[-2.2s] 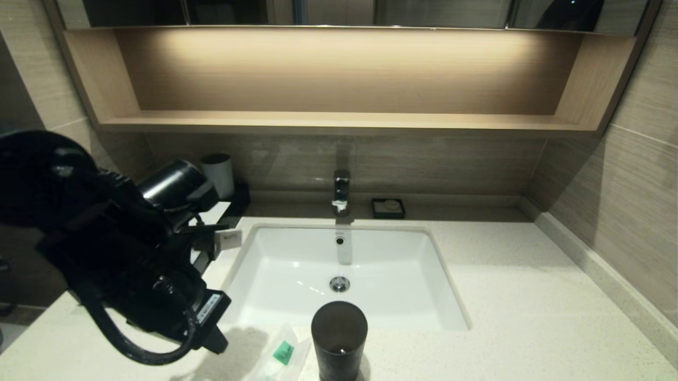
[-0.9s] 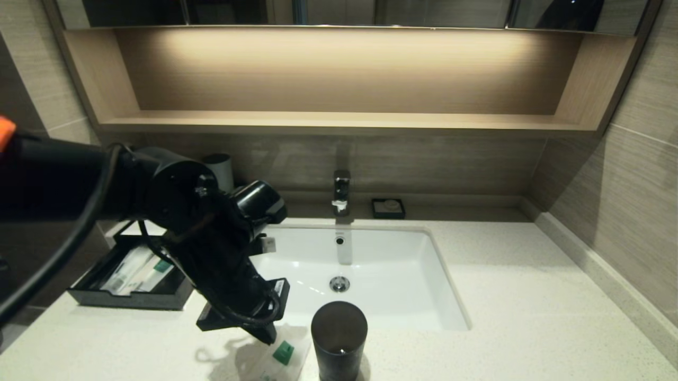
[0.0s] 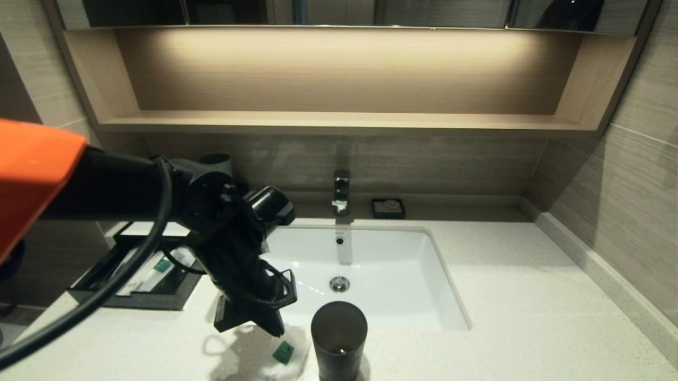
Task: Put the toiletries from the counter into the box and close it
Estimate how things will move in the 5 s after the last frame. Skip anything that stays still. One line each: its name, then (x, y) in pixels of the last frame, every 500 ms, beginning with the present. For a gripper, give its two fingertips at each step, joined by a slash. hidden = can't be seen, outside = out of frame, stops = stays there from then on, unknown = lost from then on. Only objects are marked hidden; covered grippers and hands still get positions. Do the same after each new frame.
robot's left gripper: (278, 332)/(279, 331) (285, 323)/(287, 323) (287, 325)/(288, 324) (279, 335)/(280, 335) (269, 344)/(287, 339) (256, 351)/(303, 339) (245, 358)/(303, 351) (242, 363)/(304, 357) (243, 362)/(306, 357) (243, 365)/(306, 359) (250, 363)/(295, 360)

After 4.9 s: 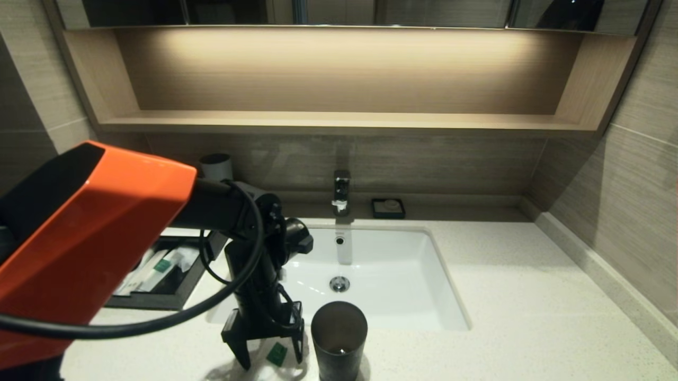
white toiletry packet with green label: (271, 363) (266, 366) (261, 359) (242, 333) (221, 304) (196, 276) (172, 259) (165, 255) (161, 257) (157, 261) (153, 265)
robot's left gripper: (247, 364)/(298, 360) (272, 361)/(274, 361) (271, 354)/(273, 354) (250, 314)/(252, 313) (225, 284)/(227, 284) (202, 266)/(204, 266) (176, 248)/(178, 247) (174, 246)/(176, 245) (172, 248)/(173, 247) (171, 250)/(172, 249) (161, 257)/(163, 256)

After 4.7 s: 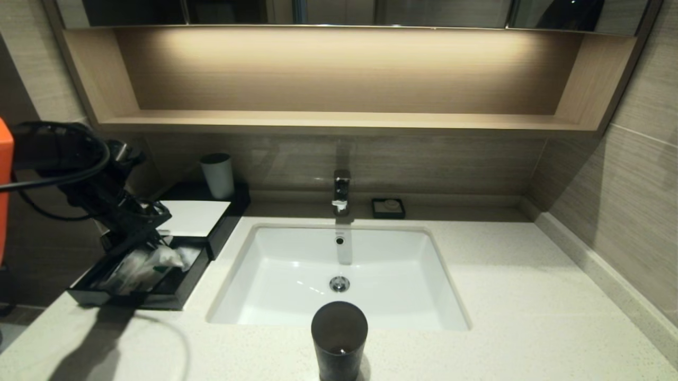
white toiletry packet with green label: (155, 262) (151, 268) (151, 276) stops
robot's left gripper: (164, 252)/(166, 251) (161, 261)/(162, 260) (150, 271)/(168, 257) (132, 270)/(171, 241) (119, 261)/(165, 230) (118, 249)/(121, 248) (107, 260)/(108, 259) (109, 284)/(111, 283) (116, 301)/(118, 301) (121, 312)/(122, 311) (131, 312)/(133, 311)

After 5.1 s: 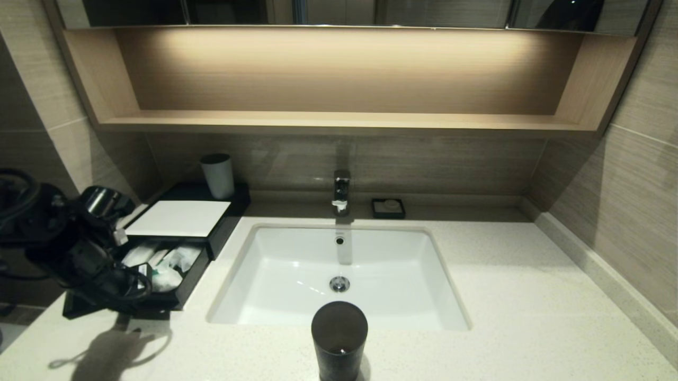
white toiletry packet with green label: (156, 276) (159, 271) (162, 266) (167, 260) (173, 253) (175, 251) hidden hidden hidden hidden hidden
black box drawer: (145, 273) (149, 268) (152, 264) (157, 258) (162, 251) (165, 247) (167, 244) (169, 241) (173, 238) stops
robot's left gripper: (133, 312)/(135, 311) (142, 304)/(144, 304) (150, 295)/(152, 294) (161, 288)/(162, 288) (169, 280)/(170, 280) (173, 272)/(174, 272) (174, 267)/(175, 267) (176, 263)/(177, 263) (179, 258)/(180, 258) (181, 254)/(182, 254) (181, 252)/(182, 252)

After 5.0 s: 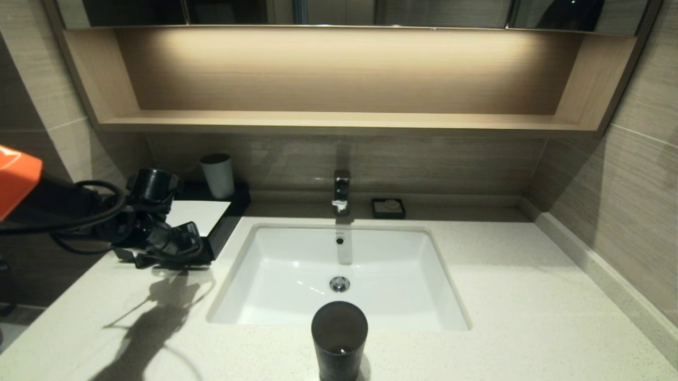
robot's left gripper: (181, 252)/(182, 252) (182, 248)/(184, 248) (184, 243)/(185, 242) (181, 239)/(182, 238) (166, 229)/(168, 228) (184, 218)/(186, 217) (219, 238)/(221, 238) (235, 253)/(237, 253) (247, 280)/(248, 279) (272, 296)/(273, 296) (277, 310)/(316, 303)

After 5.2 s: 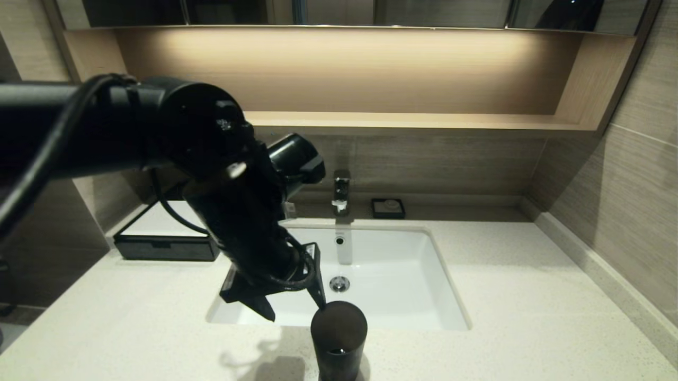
dark tumbler cup: (339, 343) (339, 343) (339, 343) (339, 343) (339, 343) (330, 346) (313, 314) (283, 274) (224, 239) (167, 239) (133, 250)
robot's left gripper: (273, 314)/(322, 306) (272, 325)/(335, 319) (265, 332)/(334, 332) (267, 338)/(337, 339) (283, 341)/(322, 342) (302, 342)/(305, 342) (299, 325)/(302, 325) (259, 272)/(261, 272) (198, 242)/(200, 241) (130, 247)/(133, 246) (106, 259)/(108, 257)

